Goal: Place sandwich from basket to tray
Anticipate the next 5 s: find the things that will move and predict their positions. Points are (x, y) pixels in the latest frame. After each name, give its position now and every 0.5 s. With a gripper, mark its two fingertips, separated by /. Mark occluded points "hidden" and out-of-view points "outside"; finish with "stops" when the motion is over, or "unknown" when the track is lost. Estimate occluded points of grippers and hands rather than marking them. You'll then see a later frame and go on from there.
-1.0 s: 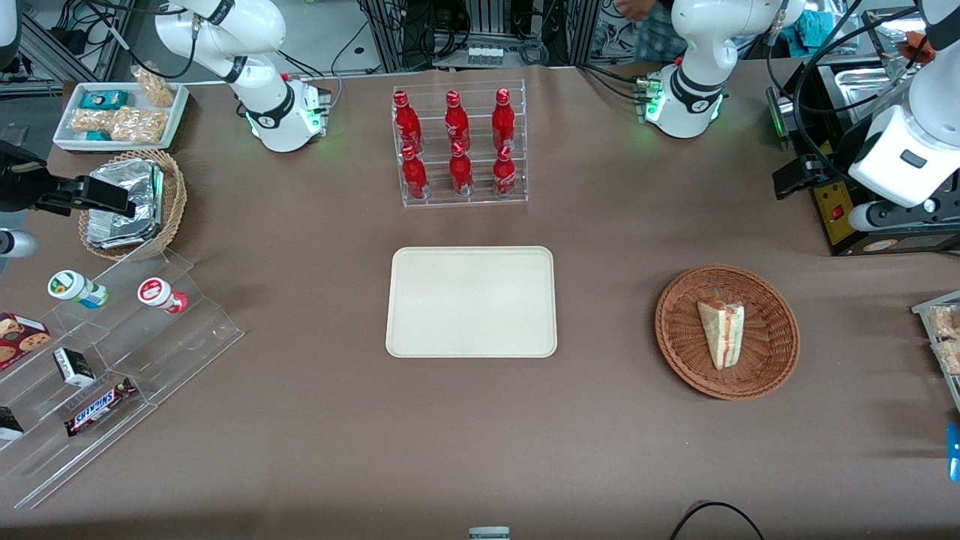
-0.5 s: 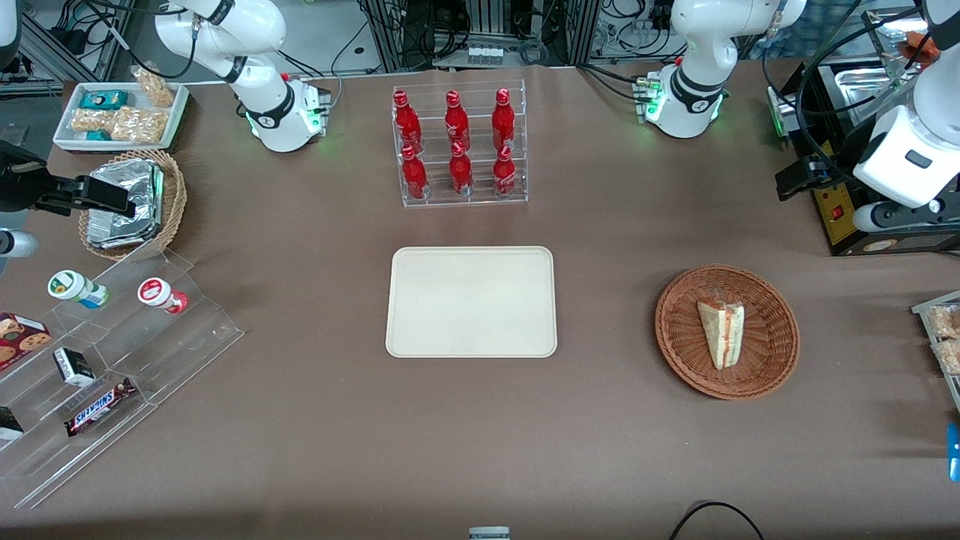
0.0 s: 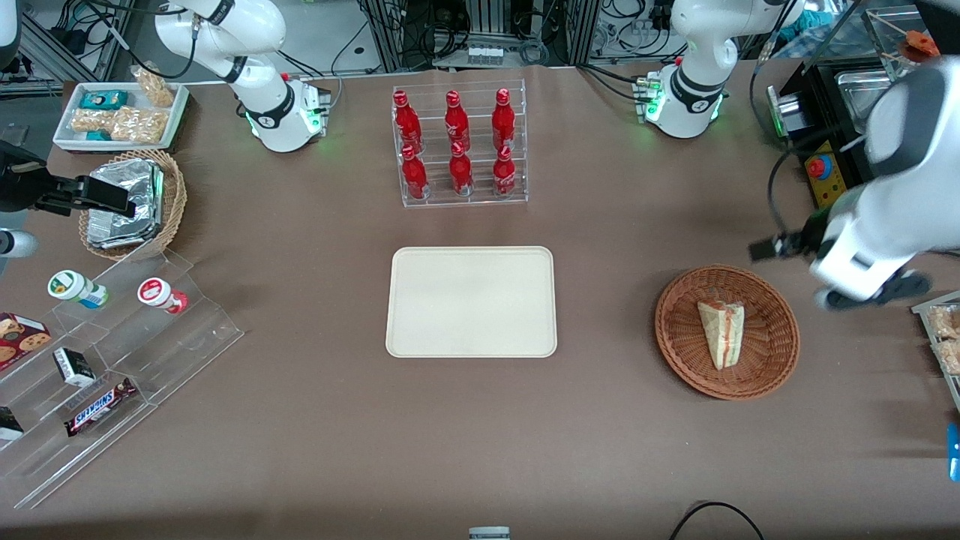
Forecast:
wedge sandwich: (722, 332) (722, 332) (722, 332) (722, 332) (720, 338) (658, 338) (554, 325) (495, 314) (478, 300) hidden hidden
gripper: (756, 251)/(811, 239) (720, 304)/(763, 293) (710, 315)/(749, 305) (701, 327)/(736, 317) (715, 329)/(728, 325) (655, 328)/(663, 326) (539, 304)/(546, 303) (494, 300)/(502, 299) (472, 288)/(487, 287) (481, 307)/(522, 301) (599, 294)/(652, 287)

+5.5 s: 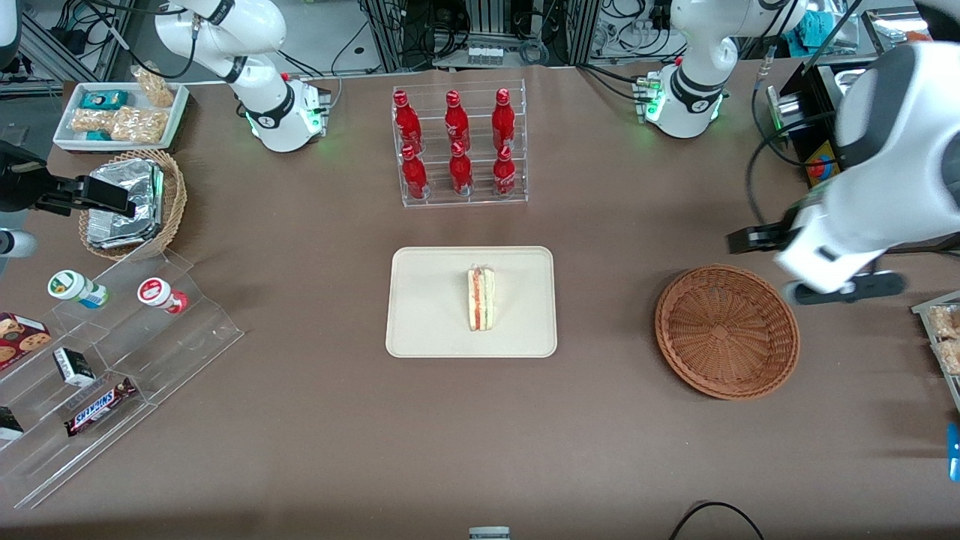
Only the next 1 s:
gripper: (739, 247)/(797, 239) (765, 239)/(824, 227) (781, 202)/(841, 190)

